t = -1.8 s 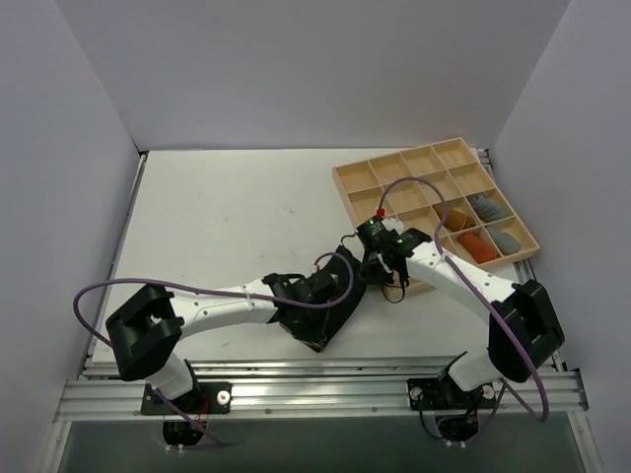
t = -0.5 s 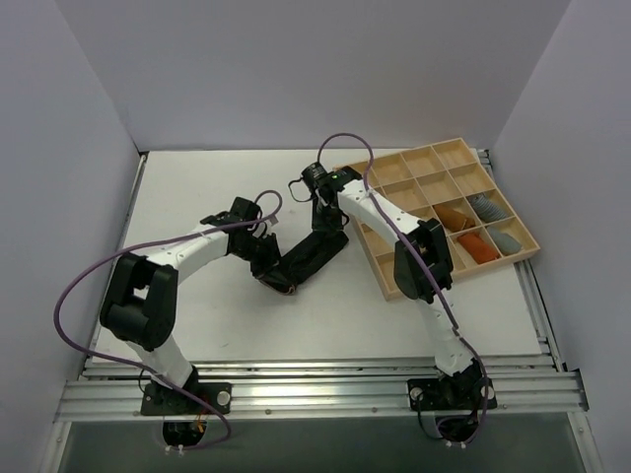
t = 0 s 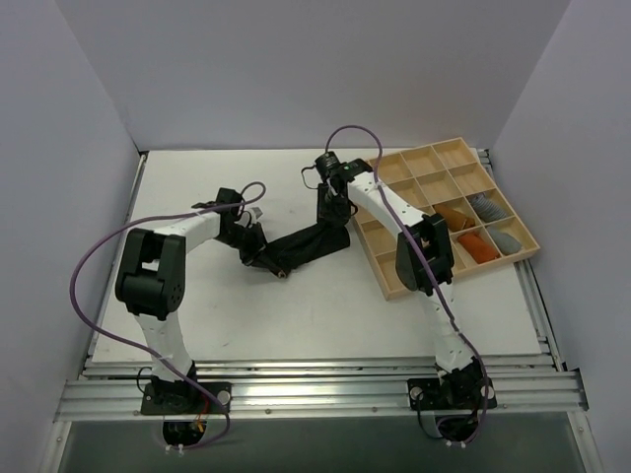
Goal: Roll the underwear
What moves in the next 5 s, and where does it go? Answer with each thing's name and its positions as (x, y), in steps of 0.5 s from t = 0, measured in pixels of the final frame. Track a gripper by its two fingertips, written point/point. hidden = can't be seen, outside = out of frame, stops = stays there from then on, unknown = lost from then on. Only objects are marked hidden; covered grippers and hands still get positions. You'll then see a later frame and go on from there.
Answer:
black striped underwear: (304, 247) (302, 239) (304, 244) (304, 253) (307, 260) (309, 261) (306, 258) stops
robot's left gripper: (280, 268)/(281, 268) (281, 251)/(281, 251) (282, 264)/(282, 264) (294, 276)/(294, 276) (314, 288)/(314, 288) (304, 297)/(304, 297) (293, 290)/(293, 289) (270, 278)/(277, 272) (259, 261)/(272, 254) (259, 285)/(270, 280) (257, 285)/(272, 279)
robot's right gripper: (322, 227)/(329, 227) (323, 242)/(331, 243) (324, 237)/(331, 238) (290, 254)/(302, 258) (342, 245)/(350, 249) (335, 252)/(335, 252) (327, 242)/(327, 242) (327, 240)/(327, 240) (329, 239)/(329, 239) (329, 238)/(329, 238) (333, 237)/(334, 237)

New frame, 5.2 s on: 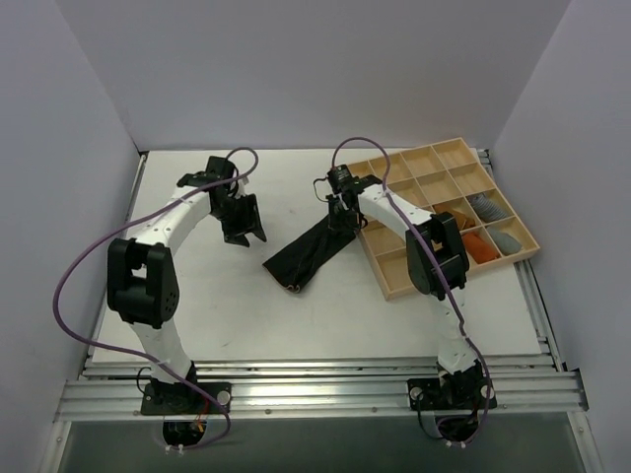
black striped underwear: (309, 253) (309, 253) (317, 256) (323, 262) (324, 264) (324, 264) (324, 264) (324, 264) (327, 263) stops
robot's left gripper: (250, 246)/(267, 240) (260, 256)/(275, 252) (273, 275)/(279, 273) (292, 295)/(295, 294) (294, 295)/(296, 294) (297, 294)/(299, 293) (298, 294)/(300, 293) (300, 294)/(301, 294) (305, 296)/(306, 295) stops
robot's right gripper: (332, 236)/(334, 236) (331, 236)/(333, 236) (337, 232)/(339, 232) (337, 232)/(348, 232) (322, 261)/(344, 262) (326, 287)/(350, 288) (332, 296)/(357, 297) (339, 294)/(343, 295) (315, 294)/(315, 294) (309, 299)/(309, 299) (310, 294)/(310, 294)

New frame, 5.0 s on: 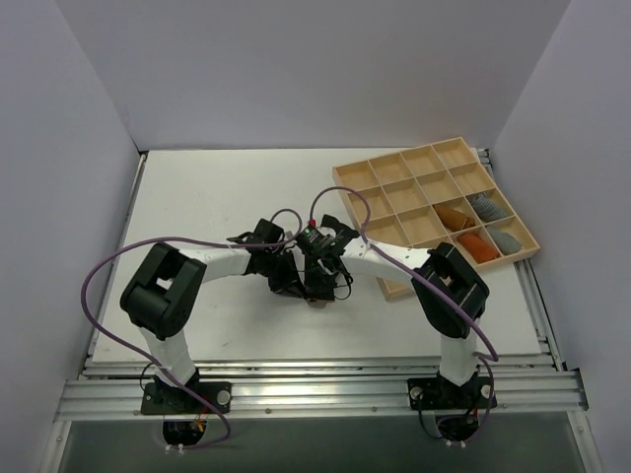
robot's left gripper: (306, 296)/(307, 296) (305, 301)/(308, 300) (294, 303)/(305, 298) (285, 293)/(296, 289) (295, 282)/(306, 277) (305, 294)/(318, 290) (311, 300)/(322, 297) (312, 301)/(321, 298) (314, 300)/(319, 299) stops
robot's right gripper: (310, 293)/(310, 293) (312, 283)/(312, 283) (309, 288)/(309, 288) (305, 295)/(314, 295) (307, 290)/(315, 290) (333, 252)/(341, 253) (329, 236)/(339, 237) (319, 244)/(331, 243) (320, 252)/(327, 251) (319, 245)/(319, 245) (310, 244)/(315, 244)

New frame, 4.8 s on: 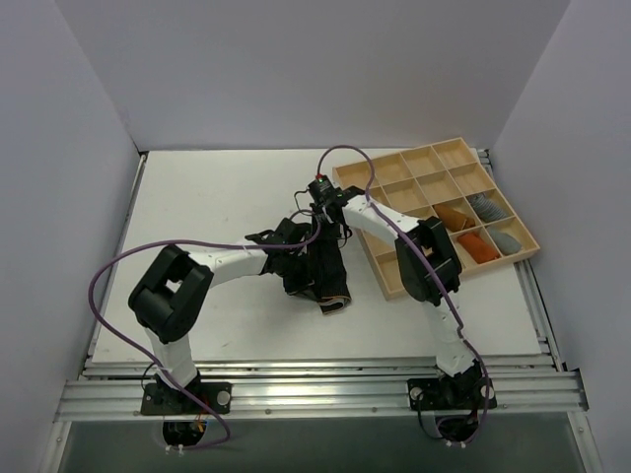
robot's left gripper: (320, 299)/(320, 299) (312, 296)/(322, 291) (284, 245)/(295, 238) (296, 250)/(306, 244) (301, 253)/(310, 247) (300, 253)/(308, 248) (305, 253)/(317, 245) (311, 257)/(320, 250) (315, 245)/(315, 245) (313, 247)/(313, 247) (299, 252)/(307, 248)
robot's right gripper: (315, 243)/(315, 243) (315, 249)/(324, 249) (315, 265)/(325, 264) (317, 290)/(326, 287) (323, 298)/(327, 297) (329, 302)/(329, 302) (331, 304)/(331, 304) (331, 304)/(331, 304) (335, 306)/(335, 306) (340, 316)/(340, 316) (341, 317)/(341, 317)

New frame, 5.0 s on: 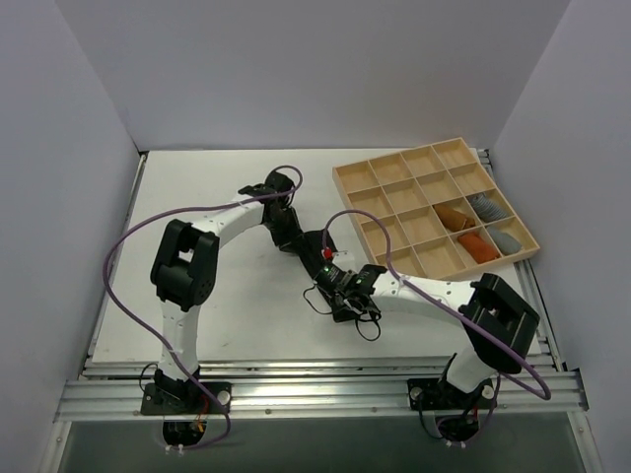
black striped underwear: (328, 274) (325, 271) (325, 271) (325, 272) (325, 273) (324, 274) (323, 275) (321, 277) (319, 280) (316, 286) (314, 289)
robot's left gripper: (300, 253)/(307, 249) (303, 237)/(315, 231) (308, 244)/(315, 241) (313, 241)/(313, 241) (307, 247)/(307, 247) (304, 254)/(304, 254) (304, 254)/(304, 254) (303, 253)/(303, 253) (300, 251)/(300, 251) (297, 256)/(297, 256) (294, 264)/(294, 264)
robot's right gripper: (341, 318)/(341, 318) (334, 300)/(340, 299) (338, 300)/(343, 299) (342, 301)/(342, 301) (342, 292)/(342, 292) (346, 295)/(348, 295) (340, 304)/(344, 302) (340, 305)/(341, 305) (338, 310)/(338, 310) (335, 312)/(335, 312) (328, 327)/(328, 327)

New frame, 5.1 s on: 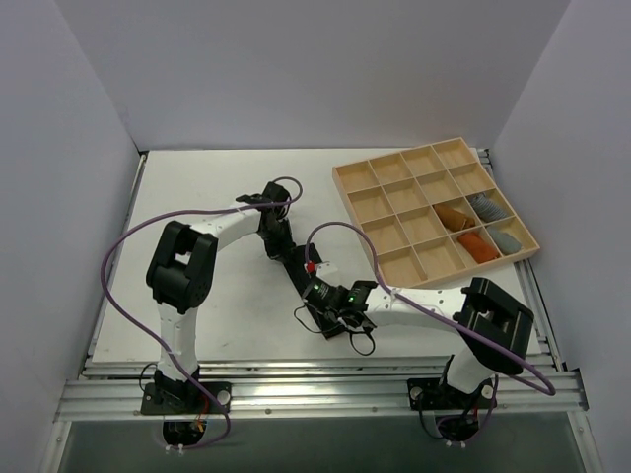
black striped underwear: (314, 290) (314, 290) (314, 290) (315, 290) (316, 290) (312, 287) (303, 280) (302, 278) (303, 278) (302, 277) (296, 271)
robot's left gripper: (294, 264)/(294, 264) (288, 255)/(298, 251) (312, 248)/(321, 244) (307, 284)/(315, 280) (307, 284)/(316, 280) (305, 276)/(313, 273) (299, 243)/(311, 238) (275, 298)/(291, 287) (290, 322)/(305, 308) (302, 322)/(310, 314) (295, 309)/(295, 308)
robot's right gripper: (326, 328)/(327, 328) (328, 320)/(333, 318) (352, 300)/(356, 299) (352, 319)/(355, 318) (339, 311)/(343, 310) (330, 326)/(333, 325) (311, 314)/(314, 314) (324, 276)/(328, 276) (342, 276)/(345, 275) (345, 278)/(349, 278) (340, 283)/(346, 282)

